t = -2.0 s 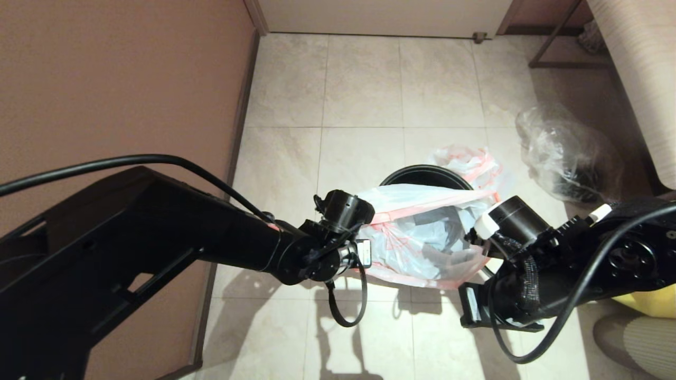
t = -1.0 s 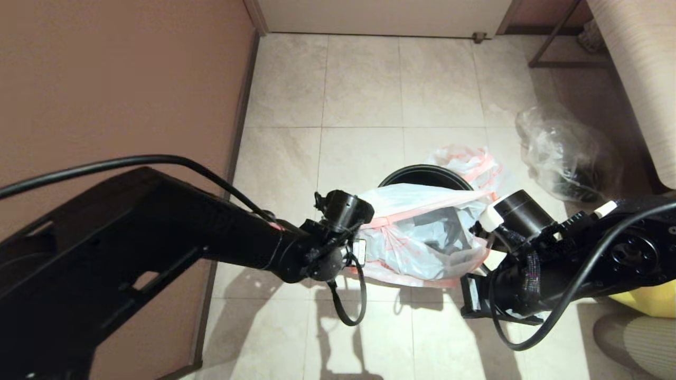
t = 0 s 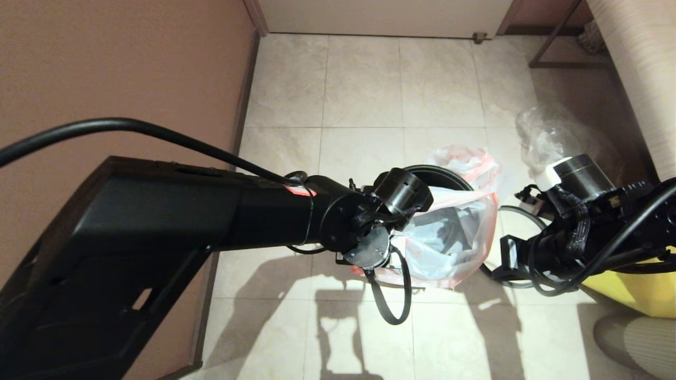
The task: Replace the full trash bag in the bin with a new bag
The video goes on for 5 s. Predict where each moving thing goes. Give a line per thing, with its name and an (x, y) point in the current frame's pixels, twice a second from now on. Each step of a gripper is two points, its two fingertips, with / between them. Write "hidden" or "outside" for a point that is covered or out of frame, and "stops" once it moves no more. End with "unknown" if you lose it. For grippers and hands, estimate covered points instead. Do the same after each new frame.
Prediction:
black round trash bin: (425, 224) (425, 224) (424, 224) (424, 225) (427, 228) (423, 226) (401, 207) stops
white drawstring bin liner: (424, 236) (424, 236) (425, 236) (425, 236) (427, 242) (421, 239) (397, 213) stops
robot's left gripper: (372, 252)/(373, 252) (367, 252)/(396, 254) (370, 250)/(407, 250) (365, 245)/(406, 245) (371, 242)/(397, 242) (364, 224)/(369, 223) (344, 205)/(349, 203) stops
robot's right gripper: (495, 274)/(496, 274) (500, 265)/(501, 265) (506, 256)/(507, 256) (506, 262)/(507, 262) (498, 268)/(500, 268) (488, 290)/(489, 290) (468, 281)/(469, 281) (437, 256)/(437, 256) (427, 242)/(428, 242) (434, 249)/(434, 249) (438, 248)/(439, 248)

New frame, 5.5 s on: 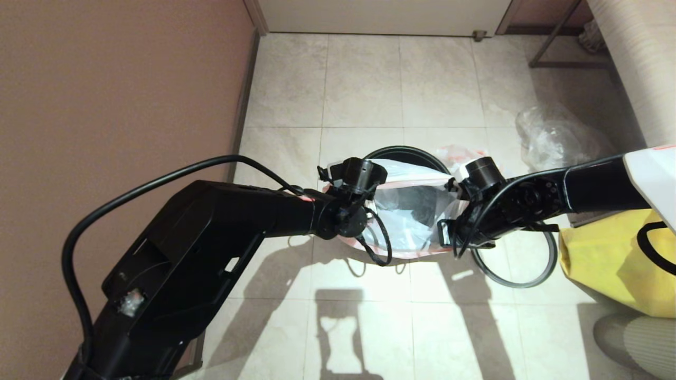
black round trash bin: (401, 206) (409, 210) (416, 214) (425, 220) (438, 232) (445, 240) stops
white drawstring bin liner: (399, 210) (405, 215) (411, 219) (419, 225) (430, 235) (438, 241) (439, 243) (438, 245) (438, 244) stops
robot's left gripper: (349, 208)/(354, 207) (359, 217)/(364, 216) (367, 227)/(373, 226) (376, 238)/(382, 238) (379, 243)/(385, 243) (382, 245)/(387, 245) (382, 243)/(387, 243) (381, 241)/(386, 241) (379, 238)/(384, 238) stops
robot's right gripper: (445, 243)/(445, 243) (457, 224)/(458, 224) (465, 202)/(466, 202) (470, 187)/(471, 188) (465, 182)/(466, 182) (449, 182)/(450, 182) (449, 184)/(450, 184) (453, 204)/(454, 204) (440, 216)/(441, 217) (432, 216)/(433, 216) (431, 199)/(432, 200)

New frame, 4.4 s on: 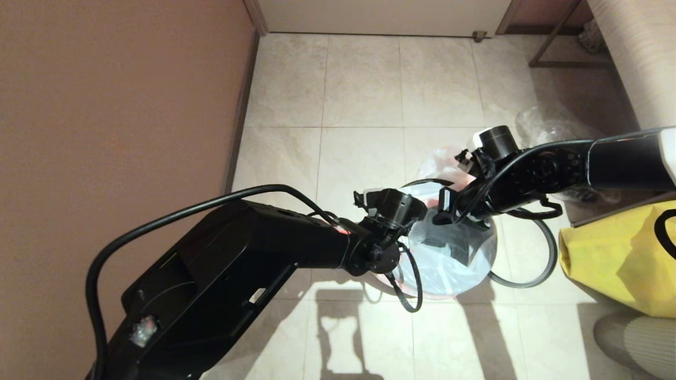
black round trash bin: (440, 237) (443, 239) (445, 241) (447, 242) (448, 241) (449, 241) (437, 226) (412, 201) (388, 185) stops
white drawstring bin liner: (434, 240) (437, 239) (440, 239) (442, 238) (443, 237) (443, 237) (435, 222) (410, 196) (386, 178) stops
robot's left gripper: (378, 235)/(383, 234) (381, 233)/(386, 233) (384, 240)/(389, 240) (387, 245)/(392, 245) (389, 245)/(395, 245) (391, 236)/(396, 235) (379, 223)/(384, 222) (356, 202)/(361, 201) (339, 189)/(343, 188) (337, 195)/(360, 189) (322, 188)/(360, 178)
robot's right gripper: (434, 219)/(435, 220) (430, 204)/(430, 204) (433, 187)/(434, 188) (433, 178)/(434, 179) (433, 175)/(434, 175) (440, 178)/(441, 179) (444, 178)/(445, 178) (475, 184)/(476, 185) (506, 206)/(507, 206) (510, 214)/(511, 214) (508, 220)/(508, 220)

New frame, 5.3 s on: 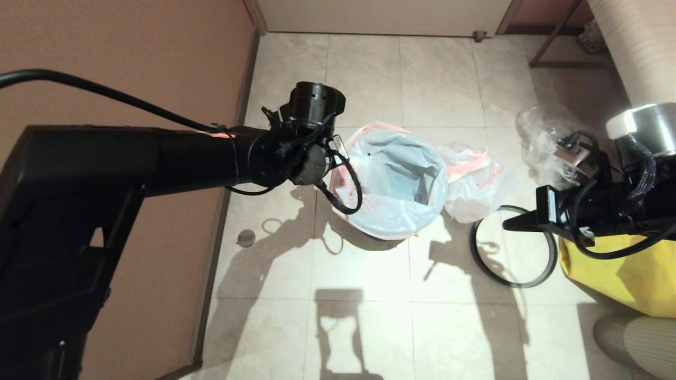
robot's left gripper: (311, 163)/(334, 154) (322, 161)/(323, 161) (329, 171)/(330, 171) (331, 171)/(332, 171) (326, 179)/(327, 179) (323, 178)/(323, 178) (326, 160)/(326, 160) (332, 171)/(333, 171) (331, 179)/(332, 179) (324, 171)/(325, 171) (305, 142)/(306, 142)
robot's right gripper: (506, 224)/(506, 224) (510, 229)/(511, 229) (507, 236)/(508, 236) (504, 237)/(505, 237) (496, 224)/(497, 224) (488, 214)/(489, 215) (487, 219)/(487, 219) (486, 223)/(487, 224) (486, 223)/(486, 223) (471, 197)/(472, 197) (401, 157)/(401, 157)

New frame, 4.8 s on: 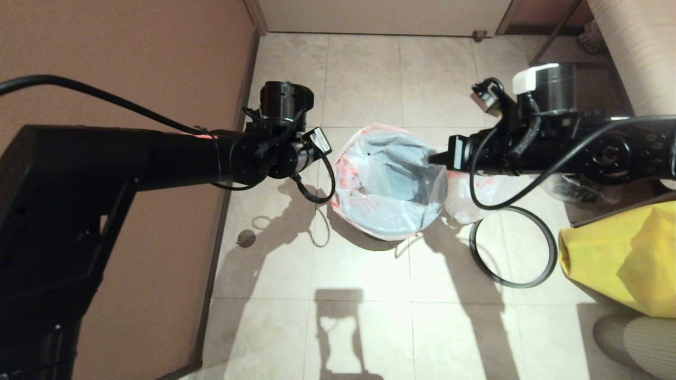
black round trash bin: (390, 188) (389, 204) (388, 220) (383, 232) (361, 229) (346, 226) stops
white drawstring bin liner: (388, 183) (388, 200) (388, 218) (384, 231) (361, 227) (345, 225) stops
gray bin rim ring: (513, 246) (513, 246) (513, 246) (513, 246) (513, 246) (513, 246) (513, 246) (513, 246) (513, 246) (508, 251) (500, 260)
robot's left gripper: (311, 151)/(311, 150) (295, 126)/(296, 125) (294, 121)/(295, 121) (296, 121)/(297, 120) (298, 122)/(299, 121) (298, 122)/(299, 122) (306, 130)/(307, 130) (314, 139)/(315, 139) (319, 143)/(319, 143) stops
robot's right gripper: (430, 158)/(431, 158) (376, 207)/(377, 207) (390, 250)/(390, 250) (407, 256)/(408, 256) (391, 232)/(392, 232) (449, 199)/(450, 199) (524, 235)/(525, 235) (562, 270)/(564, 270) (543, 272)/(567, 278) (533, 277)/(555, 284) (531, 279)/(534, 280)

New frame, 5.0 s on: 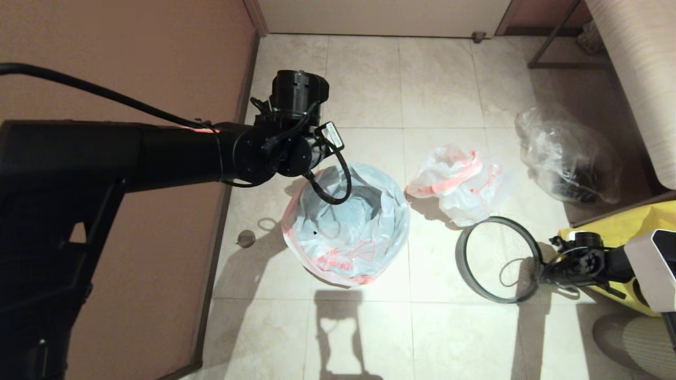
gray bin rim ring: (500, 260) (514, 231) (511, 180) (482, 163) (450, 165) (417, 171) (383, 178) (358, 189) (344, 199) (334, 206) (341, 196)
robot's left gripper: (320, 146)/(321, 146) (314, 138)/(315, 138) (304, 139)/(305, 139) (296, 138)/(297, 138) (305, 140)/(305, 139) (318, 163)/(318, 162) (320, 170)/(316, 158) (324, 178)/(310, 150) (324, 176)/(313, 155) (321, 168)/(321, 167) (322, 170)/(322, 168)
robot's right gripper: (531, 279)/(534, 280) (554, 248)/(557, 249) (580, 185)/(583, 186) (528, 165)/(531, 166) (487, 178)/(489, 179) (430, 198)/(431, 199) (401, 207)/(403, 208) (383, 216)/(384, 217) (364, 227)/(365, 228) (360, 232)/(361, 233) (355, 226)/(368, 232)

